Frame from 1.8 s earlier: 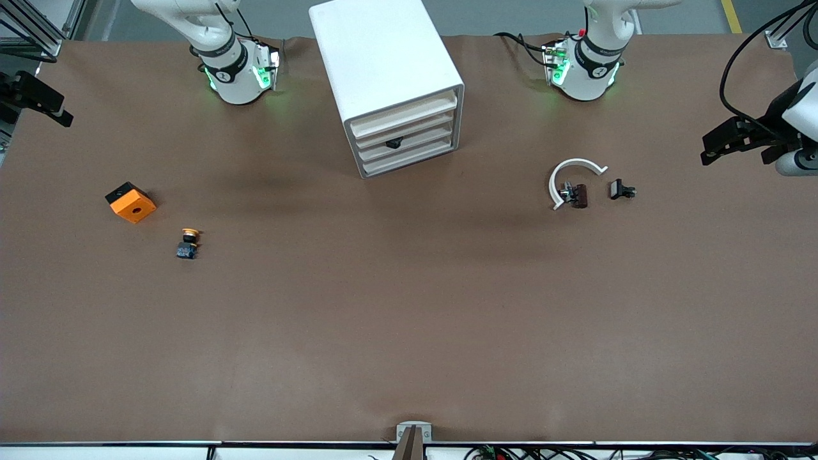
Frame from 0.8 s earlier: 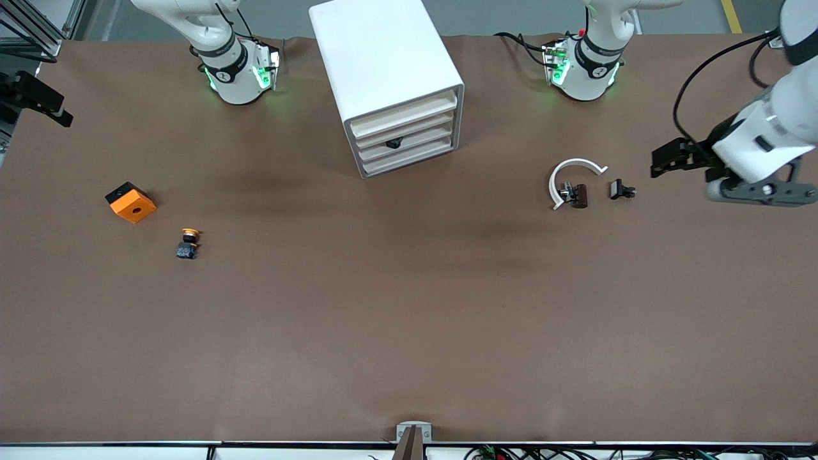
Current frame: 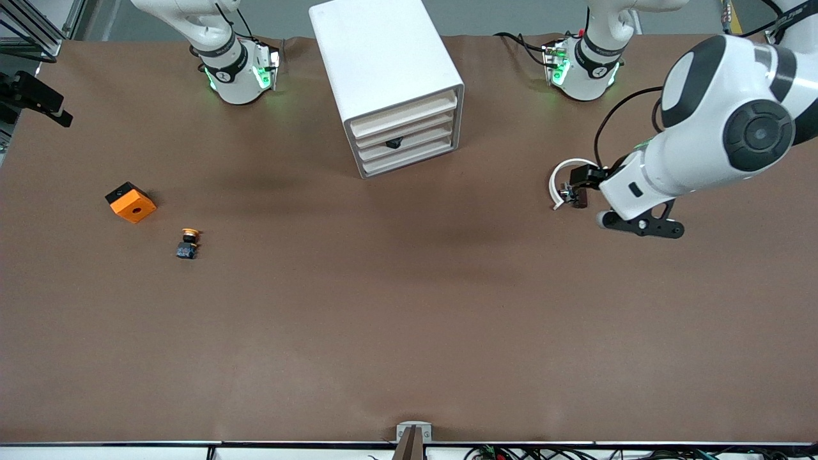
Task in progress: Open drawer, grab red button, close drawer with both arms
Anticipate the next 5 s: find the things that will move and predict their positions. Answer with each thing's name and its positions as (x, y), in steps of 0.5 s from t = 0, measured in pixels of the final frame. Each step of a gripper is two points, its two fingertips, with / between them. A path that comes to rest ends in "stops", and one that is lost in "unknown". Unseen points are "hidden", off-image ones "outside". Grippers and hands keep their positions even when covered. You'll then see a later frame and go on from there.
white drawer: (403, 127) (403, 127) (403, 127) (403, 127) (403, 127) (403, 127) (403, 127) (403, 127) (406, 132) (412, 144) (414, 151)
red push button: hidden hidden hidden hidden hidden hidden hidden hidden (408, 138) (412, 147) (415, 155)
robot's left gripper: (576, 185)/(621, 192) (532, 189)/(575, 189) (474, 187)/(511, 174) (451, 183)/(469, 153) (439, 175)/(442, 145) (428, 163)/(428, 135) (424, 143)/(423, 125) (418, 126)/(418, 122) (423, 139)/(423, 135) (435, 167)/(435, 163) (442, 193)/(443, 177)
robot's right gripper: (17, 119)/(69, 122) (16, 119)/(68, 122) (16, 120)/(68, 123) (18, 122)/(70, 125) (19, 124)/(71, 127) (20, 124)/(71, 127) (20, 124)/(71, 127) (20, 125)/(71, 128) (23, 128)/(73, 132) (58, 170)/(104, 173) (82, 176)/(126, 185)

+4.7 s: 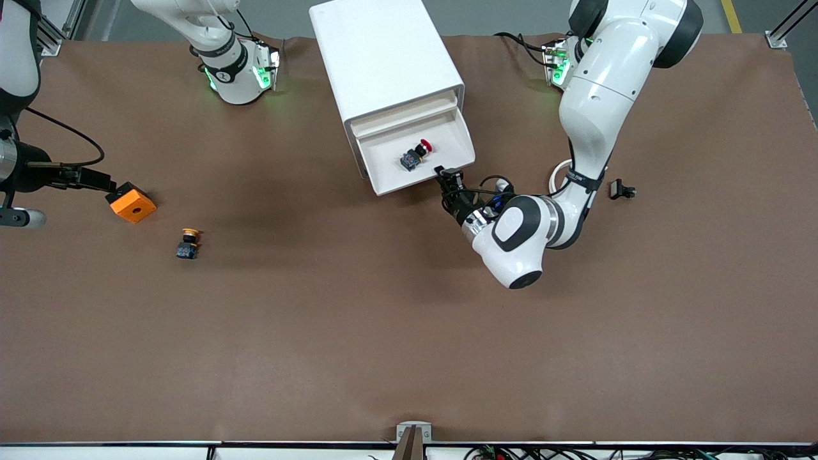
red push button: (415, 155) (415, 156) (415, 156) (415, 157) (415, 157) (415, 157) (415, 157) (411, 159) (401, 162) (390, 166) (302, 218)
robot's left gripper: (437, 173)/(437, 168) (451, 218)/(452, 189) (499, 261)/(500, 223) (542, 273)/(553, 234) (561, 282)/(585, 249) (570, 277)/(599, 247) (579, 267)/(613, 242) (559, 256)/(596, 234) (566, 246)/(605, 225) (537, 247)/(577, 232) (480, 236)/(517, 227)
robot's right gripper: (68, 183)/(113, 187) (121, 174)/(163, 187) (239, 156)/(275, 179) (335, 153)/(363, 179) (385, 158)/(410, 183) (395, 152)/(421, 176) (399, 148)/(426, 171) (400, 150)/(425, 171) (410, 156)/(422, 166) (376, 163)/(390, 173) (287, 220)/(303, 227)

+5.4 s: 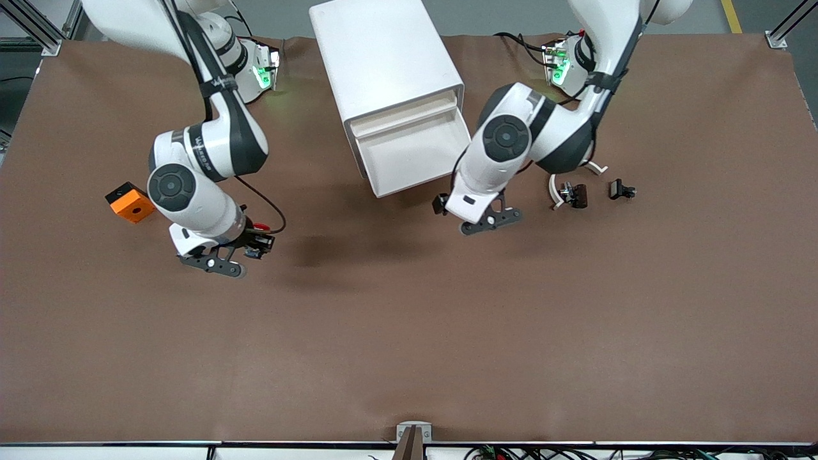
white drawer: (415, 153) (415, 153) (415, 153) (410, 141) (404, 129) stops
red push button: (257, 240) (224, 244) stops
robot's left gripper: (443, 211)/(478, 201) (432, 205)/(465, 195) (422, 190)/(454, 180) (407, 171)/(438, 160) (398, 155)/(429, 143) (399, 148)/(429, 136) (396, 149)/(427, 137) (415, 190)/(447, 176) (462, 238)/(495, 221) (535, 270)/(570, 251) (607, 255)/(649, 238)
robot's right gripper: (248, 246)/(263, 249) (214, 249)/(228, 251) (219, 246)/(232, 248) (221, 247)/(235, 249) (213, 249)/(226, 251) (203, 246)/(234, 250) (175, 238)/(211, 243) (120, 215)/(161, 220) (86, 197)/(131, 203) (36, 183)/(93, 185) (27, 169)/(81, 171)

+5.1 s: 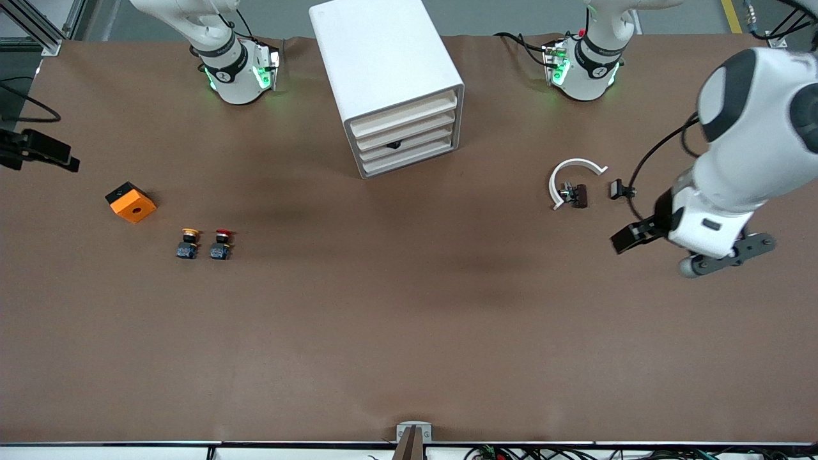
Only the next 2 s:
robot's left gripper: (616, 250)/(659, 234) (676, 211)/(727, 204) (697, 153)/(752, 150) (692, 119)/(747, 116) (699, 124)/(754, 121)
robot's right gripper: (24, 165)/(77, 167) (28, 143)/(79, 144) (24, 130)/(76, 130) (19, 137)/(73, 136) (14, 133)/(72, 132)

